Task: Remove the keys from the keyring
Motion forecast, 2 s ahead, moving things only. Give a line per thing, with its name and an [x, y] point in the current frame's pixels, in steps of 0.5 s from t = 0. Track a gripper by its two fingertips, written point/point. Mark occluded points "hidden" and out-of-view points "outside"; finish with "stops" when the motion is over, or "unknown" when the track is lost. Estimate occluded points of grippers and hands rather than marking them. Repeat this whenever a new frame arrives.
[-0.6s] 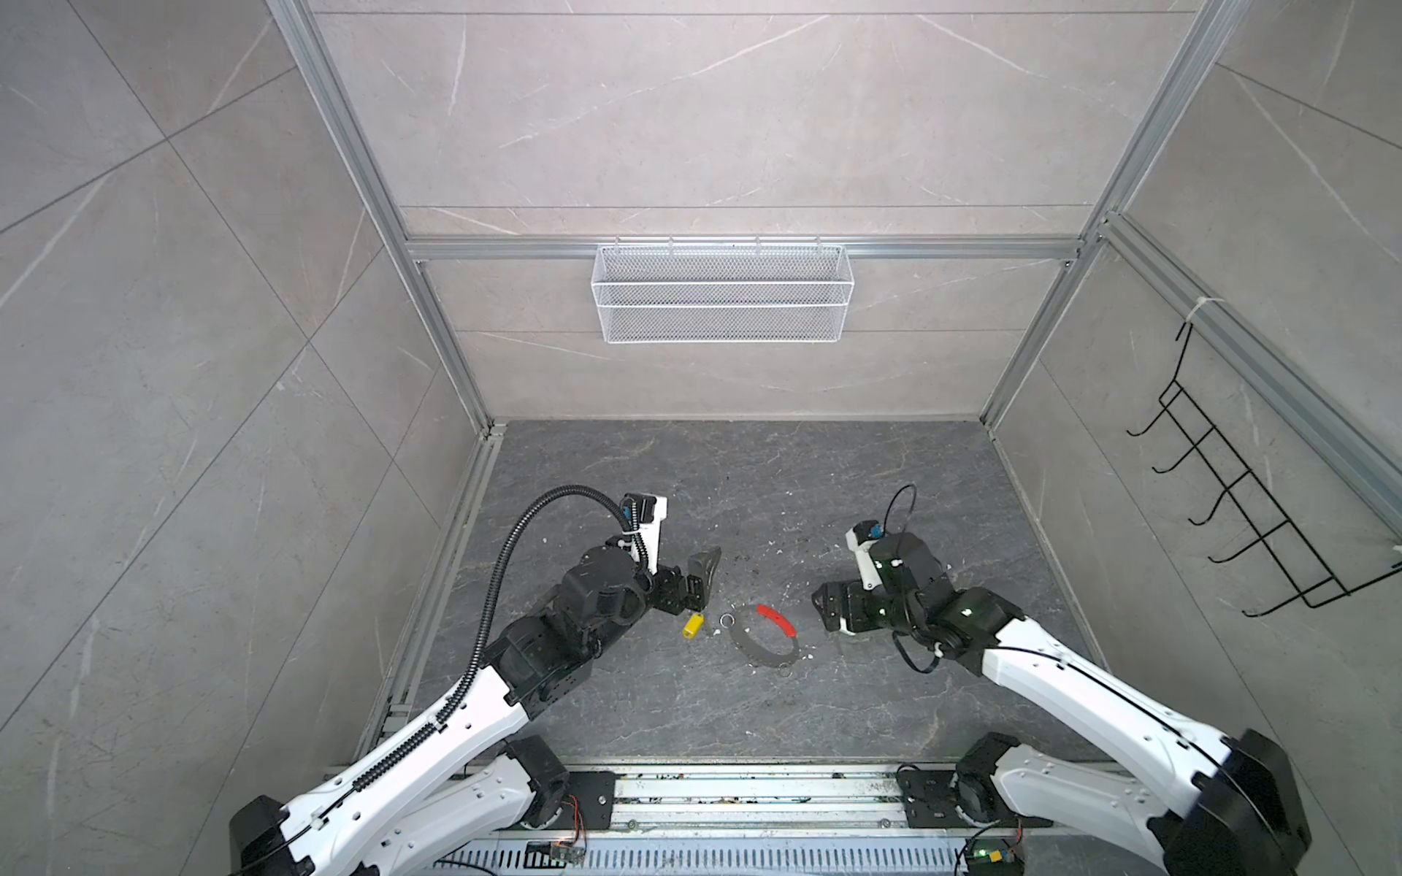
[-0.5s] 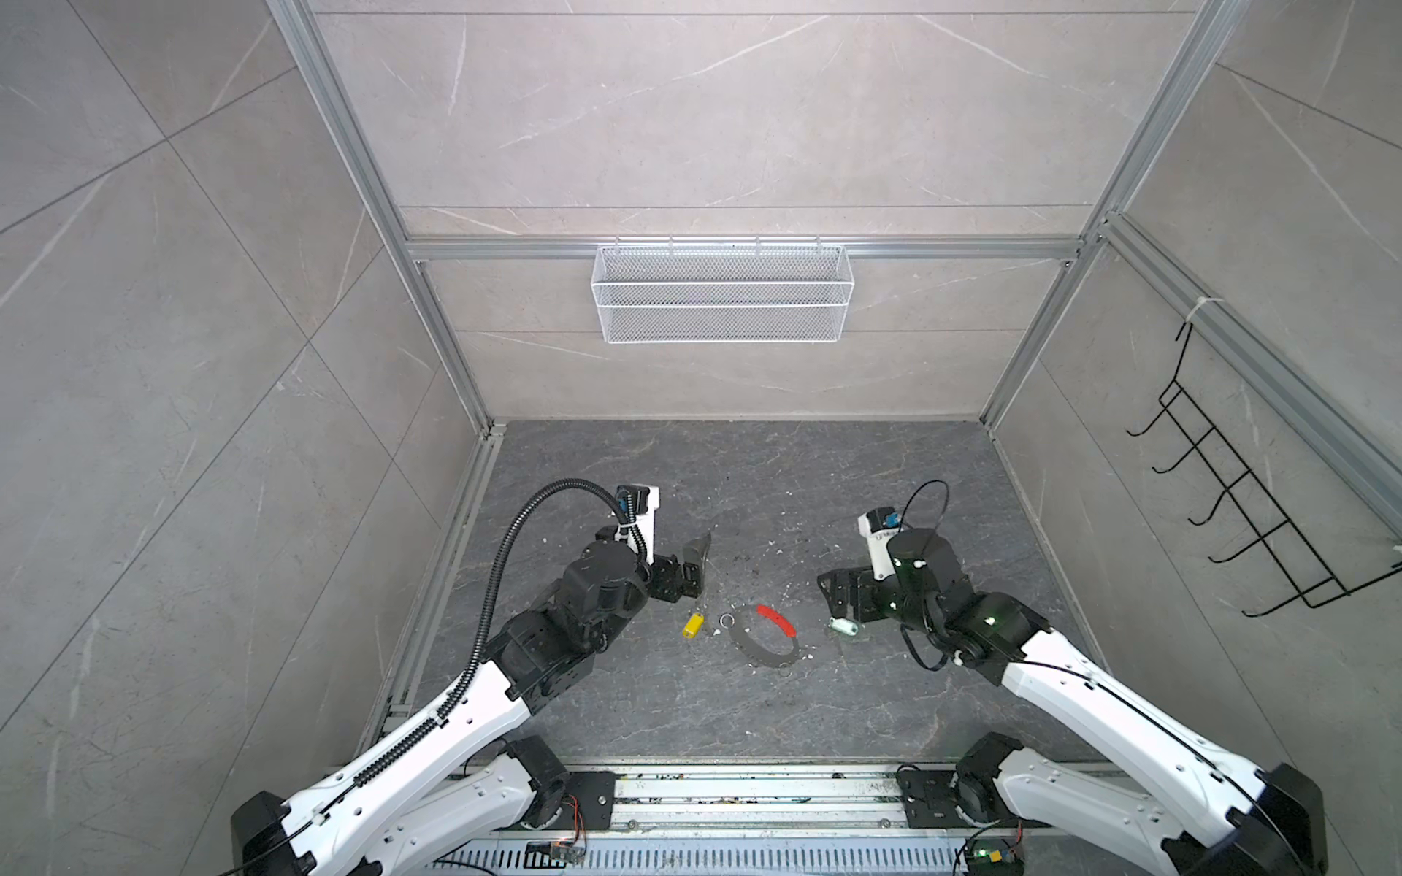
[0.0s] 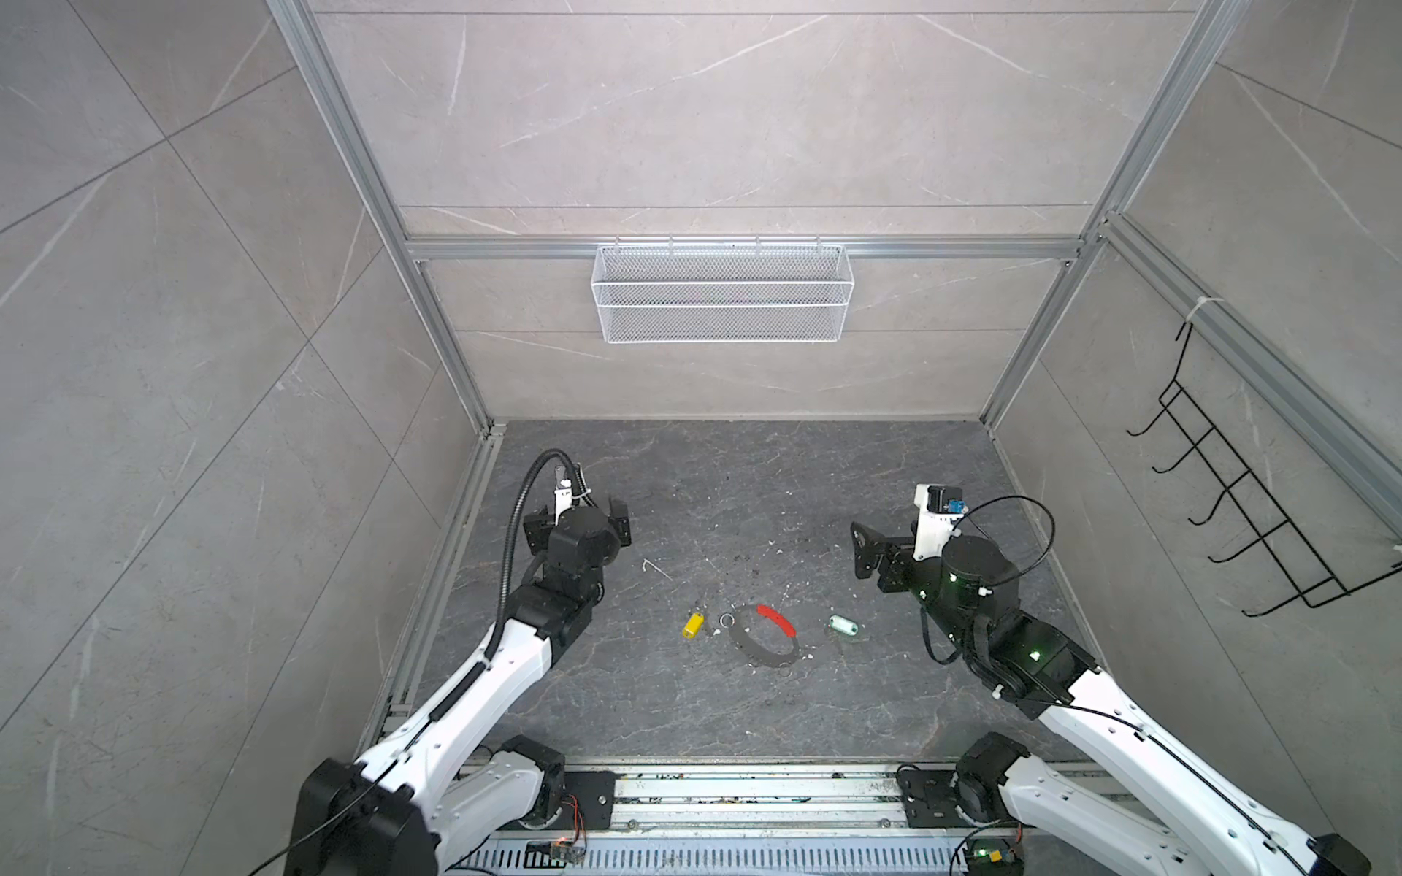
robot's left gripper: [546, 508]/[606, 499] [506, 559]/[561, 548] stops
robot's right gripper: [854, 526]/[910, 524] [865, 514]/[923, 520] [906, 508]/[965, 514] [886, 546]/[938, 548] [885, 538]/[937, 540]

